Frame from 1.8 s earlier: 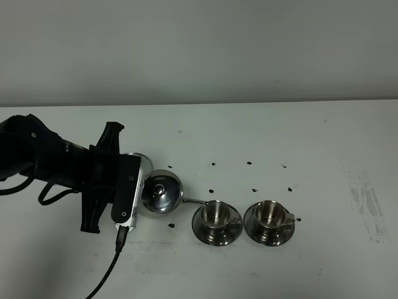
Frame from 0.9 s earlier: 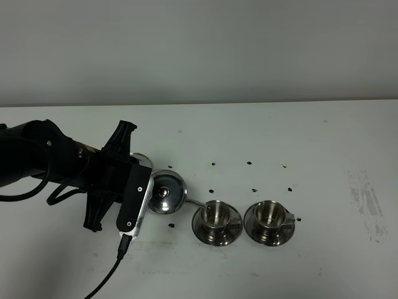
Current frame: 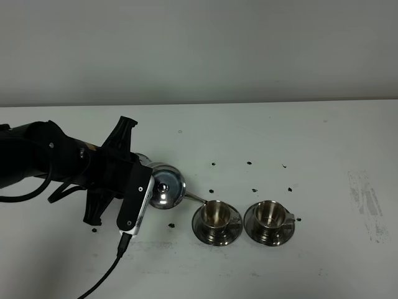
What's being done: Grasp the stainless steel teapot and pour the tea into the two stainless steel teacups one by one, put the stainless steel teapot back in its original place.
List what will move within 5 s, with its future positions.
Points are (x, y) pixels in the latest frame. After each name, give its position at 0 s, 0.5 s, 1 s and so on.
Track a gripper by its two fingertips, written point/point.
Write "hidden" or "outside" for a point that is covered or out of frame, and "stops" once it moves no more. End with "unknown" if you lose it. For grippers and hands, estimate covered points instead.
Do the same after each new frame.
stainless steel teapot: (164, 186) (165, 186) (166, 184) (167, 182) (167, 181) (168, 181) (169, 180) (168, 179) stops
black robot gripper: (142, 178)/(140, 184) (143, 176)/(141, 182) (145, 174)/(143, 180) (148, 171)/(145, 177) (150, 168)/(147, 174) (150, 168)/(147, 173) (152, 167)/(149, 172) (152, 165)/(148, 171) stops

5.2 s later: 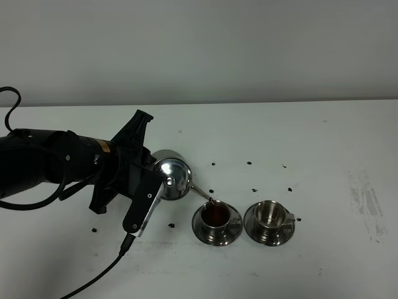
stainless steel teapot: (170, 176) (174, 173) (174, 161) (164, 147) (159, 176) (155, 188) (154, 193) (151, 201) (169, 159) (208, 149) (223, 154)
black robot gripper: (153, 163)/(150, 169) (153, 163)/(151, 168) (149, 155)/(149, 161) (138, 154)/(141, 159) (137, 187)/(142, 190) (133, 199)/(137, 203) (130, 203)/(135, 207) (128, 211)/(132, 215) (144, 166)/(148, 171) (183, 150)/(185, 156) (198, 150)/(198, 157)

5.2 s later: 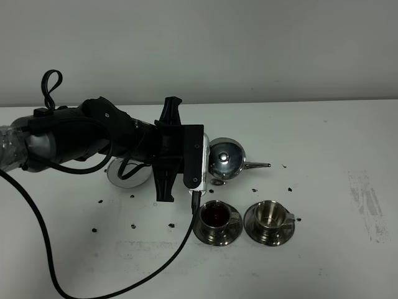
stainless steel teapot: (225, 161) (236, 149) (232, 155) (228, 156) (225, 153) (223, 153) (222, 159) (221, 164) (221, 168) (226, 171) (228, 167)
black robot gripper: (200, 154)/(200, 161) (212, 139)/(212, 146) (213, 142)/(212, 148) (211, 141)/(209, 147) (208, 138)/(206, 144) (205, 138)/(203, 144) (204, 142)/(201, 148) (203, 147)/(200, 153) (203, 150)/(199, 156) (209, 154)/(205, 159) (212, 151)/(207, 156)

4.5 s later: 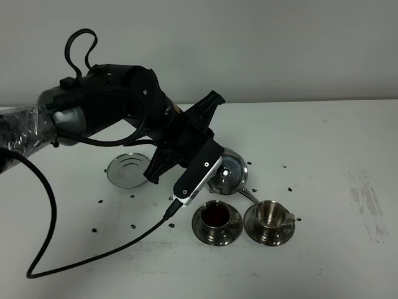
stainless steel teapot: (226, 171) (228, 167) (229, 166) (230, 166) (230, 163) (234, 162) (238, 163) stops
black robot gripper: (209, 154)/(205, 159) (212, 151)/(207, 156) (214, 149)/(209, 154) (216, 150)/(211, 154) (217, 146)/(212, 151) (221, 145)/(216, 150) (226, 147)/(221, 151) (227, 147)/(222, 151) (227, 147)/(222, 151) (228, 146)/(223, 150) (230, 145)/(225, 149)

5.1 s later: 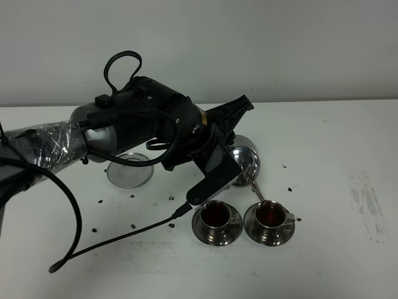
stainless steel teapot: (239, 161) (242, 160) (244, 160) (241, 157) (243, 146) (262, 142) (265, 162) (261, 204) (265, 242) (268, 259) (272, 207)
black robot gripper: (229, 145)/(225, 148) (232, 143)/(227, 147) (233, 144)/(228, 148) (226, 142)/(221, 147) (224, 132)/(220, 138) (238, 130)/(237, 139) (239, 154)/(240, 163) (235, 198)/(236, 206) (238, 237)/(240, 245) (242, 251)/(243, 259) (243, 202)/(245, 210)

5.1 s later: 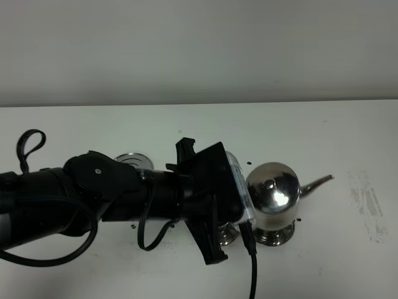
stainless steel teapot: (272, 196) (220, 164) (168, 132) (128, 122) (118, 133) (125, 148) (127, 153) (129, 154) stops
black robot gripper: (243, 191)/(246, 199) (195, 165)/(199, 171) (147, 139)/(152, 143) (112, 132)/(118, 135) (104, 142)/(110, 144) (110, 156)/(116, 158) (112, 161)/(119, 163) (114, 163)/(120, 165) (114, 163)/(120, 165) (114, 164)/(121, 165) (112, 162)/(124, 166)

